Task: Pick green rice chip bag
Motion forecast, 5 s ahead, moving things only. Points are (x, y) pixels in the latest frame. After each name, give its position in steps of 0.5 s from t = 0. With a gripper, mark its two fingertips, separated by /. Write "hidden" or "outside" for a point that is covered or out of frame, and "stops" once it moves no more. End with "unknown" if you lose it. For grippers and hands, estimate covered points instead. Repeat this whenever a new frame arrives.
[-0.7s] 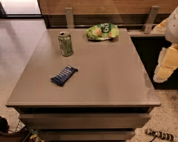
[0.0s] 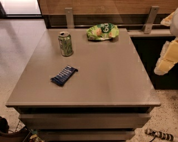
robot gripper: (158, 73)/(162, 23) (146, 52)/(153, 11) (134, 31)/(144, 0) (122, 29)/(132, 0) (116, 32)/(127, 0) (102, 38)/(110, 10) (95, 40)/(102, 15) (93, 41)/(99, 17) (96, 41)/(102, 19) (98, 41)/(103, 22) (99, 37)/(102, 27)

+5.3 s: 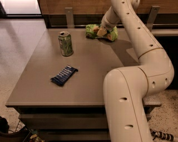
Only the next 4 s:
green rice chip bag: (102, 32) (102, 32) (102, 32) (102, 32) (102, 32) (101, 29) (100, 26) (100, 18) (101, 8)
robot gripper: (99, 35)/(101, 30) (99, 35)/(100, 30) (99, 35)/(100, 30) (99, 35)/(100, 30) (99, 35)/(100, 30) (98, 32)/(100, 28) (98, 29)/(99, 25) (98, 21)/(99, 16) (99, 11)/(100, 7)

